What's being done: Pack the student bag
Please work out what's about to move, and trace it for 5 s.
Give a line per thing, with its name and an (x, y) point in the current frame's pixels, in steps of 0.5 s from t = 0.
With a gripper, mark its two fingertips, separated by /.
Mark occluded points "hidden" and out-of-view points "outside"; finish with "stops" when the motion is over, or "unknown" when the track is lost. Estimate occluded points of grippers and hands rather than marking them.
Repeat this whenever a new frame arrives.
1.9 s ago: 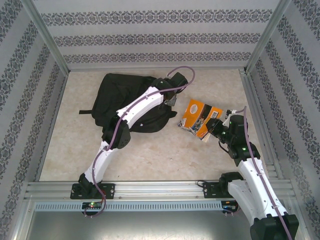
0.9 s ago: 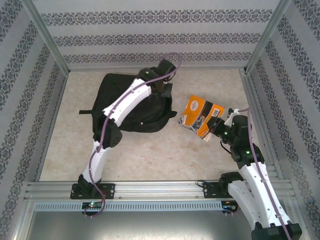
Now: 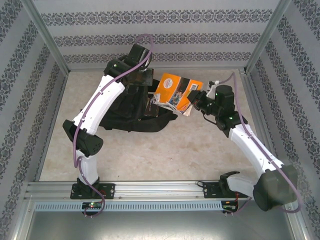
orange book: (178, 93) (160, 98) (142, 100) (136, 101) hidden hidden hidden hidden hidden hidden hidden
robot's left gripper: (146, 79)/(146, 79) (143, 78)/(144, 78) (147, 80)/(147, 80) (148, 84)/(148, 84) (158, 91)/(158, 91) (161, 97)/(171, 99) (102, 101)/(117, 95) (93, 119)/(106, 109) (95, 118)/(106, 108) (99, 124)/(109, 115) (99, 123)/(108, 113)
robot's right gripper: (187, 95)/(187, 96) (166, 98)/(167, 98) (142, 98)/(143, 99) (139, 96)/(145, 103) (178, 100)/(186, 104) (171, 113)/(180, 112) (131, 131)/(138, 123) (123, 131)/(130, 122) (128, 126)/(130, 123) (133, 126)/(134, 125) (126, 132)/(129, 124)

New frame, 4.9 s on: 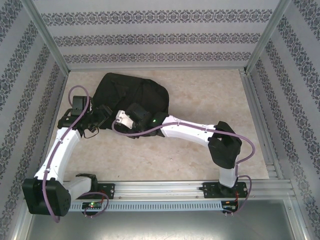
black backpack: (129, 104) (129, 104) (129, 104) (130, 106) (133, 107) (133, 107) (134, 108) stops
robot's left gripper: (99, 123)/(109, 113) (99, 122)/(108, 112) (100, 122)/(109, 112) (100, 122)/(109, 113) (105, 126)/(113, 115) (106, 127)/(114, 116) (106, 128)/(114, 117) (106, 130)/(114, 119) (113, 135)/(121, 123) (115, 133)/(119, 126) (116, 127)/(116, 126)
robot's right gripper: (127, 131)/(130, 124) (127, 130)/(128, 124) (127, 126)/(128, 123) (131, 123)/(131, 123) (137, 125)/(137, 125) (137, 125)/(138, 124) (140, 125)/(140, 125) (148, 117)/(148, 117) (151, 118)/(151, 118) (154, 119)/(154, 119) (161, 119)/(161, 119)

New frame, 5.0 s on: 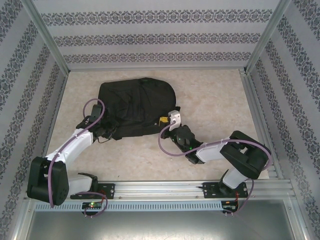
black backpack: (136, 108) (136, 107) (137, 106) (137, 106) (137, 106) (137, 106) (138, 106) (139, 106) (141, 106) (142, 105) (148, 103)
robot's left gripper: (116, 127)/(116, 126) (116, 125)/(116, 124) (116, 124)/(116, 124) (116, 124)/(116, 124) (116, 124)/(116, 123) (116, 124)/(117, 123) (117, 124)/(117, 124) (117, 124)/(118, 124) (118, 123)/(118, 123) (119, 122)/(119, 122) (119, 114)/(120, 113)
robot's right gripper: (161, 118)/(161, 118) (165, 114)/(165, 114) (161, 114)/(161, 114) (155, 117)/(159, 115) (153, 115)/(157, 112) (153, 103)/(161, 99) (156, 115)/(164, 113) (156, 119)/(161, 118) (163, 116)/(163, 116) (175, 110)/(175, 110) (172, 114)/(172, 114)

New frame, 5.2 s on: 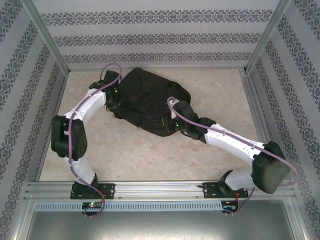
black backpack: (150, 103) (150, 103) (149, 103) (149, 103) (147, 103) (144, 101) stops
robot's left gripper: (118, 105)/(123, 102) (127, 126)/(134, 119) (137, 125)/(139, 122) (135, 123)/(135, 123) (130, 121)/(130, 121) (107, 119)/(116, 113) (112, 134)/(119, 123) (118, 130)/(122, 124) (122, 127)/(123, 127) (122, 127)/(122, 126) (114, 123)/(118, 120)
robot's right gripper: (165, 120)/(165, 120) (152, 123)/(152, 123) (151, 125)/(151, 125) (157, 127)/(157, 127) (162, 123)/(162, 123) (136, 129)/(136, 129) (131, 128)/(131, 128) (131, 128)/(131, 128) (133, 129)/(133, 129) (143, 127)/(143, 127) (141, 125)/(141, 125)

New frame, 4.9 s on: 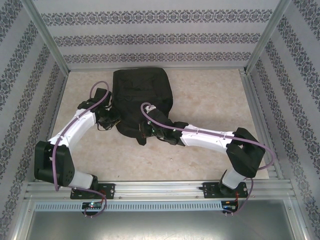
robot's left gripper: (117, 122)/(118, 121) (121, 132)/(127, 125) (127, 130)/(127, 130) (125, 128)/(125, 128) (119, 122)/(119, 121) (112, 130)/(117, 124) (122, 129)/(122, 128) (125, 128)/(125, 128) (125, 128)/(125, 127) (121, 127)/(121, 127) (121, 127)/(121, 127)
robot's right gripper: (142, 126)/(142, 126) (140, 125)/(140, 125) (140, 126)/(140, 126) (146, 124)/(146, 124) (140, 123)/(140, 123) (131, 124)/(131, 124) (131, 125)/(131, 125) (140, 125)/(140, 125) (142, 124)/(142, 124) (135, 123)/(135, 123) (143, 124)/(143, 124)

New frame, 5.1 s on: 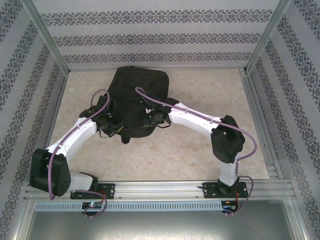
black backpack: (136, 101) (135, 101) (133, 101) (133, 101) (133, 101) (133, 101) (139, 105) (145, 109) stops
robot's left gripper: (121, 127)/(121, 127) (111, 121)/(113, 120) (114, 133)/(122, 124) (121, 131)/(123, 128) (122, 130)/(122, 130) (123, 130)/(123, 129) (137, 132)/(137, 132) (156, 137)/(157, 137) (135, 118)/(154, 118) (84, 114)/(104, 112) (89, 121)/(106, 118)
robot's right gripper: (146, 123)/(146, 123) (140, 120)/(140, 120) (132, 122)/(132, 122) (133, 123)/(133, 123) (138, 124)/(138, 124) (151, 116)/(151, 116) (160, 108)/(168, 107) (182, 98)/(197, 99) (186, 98)/(204, 99) (199, 111)/(217, 110) (216, 119)/(233, 122)

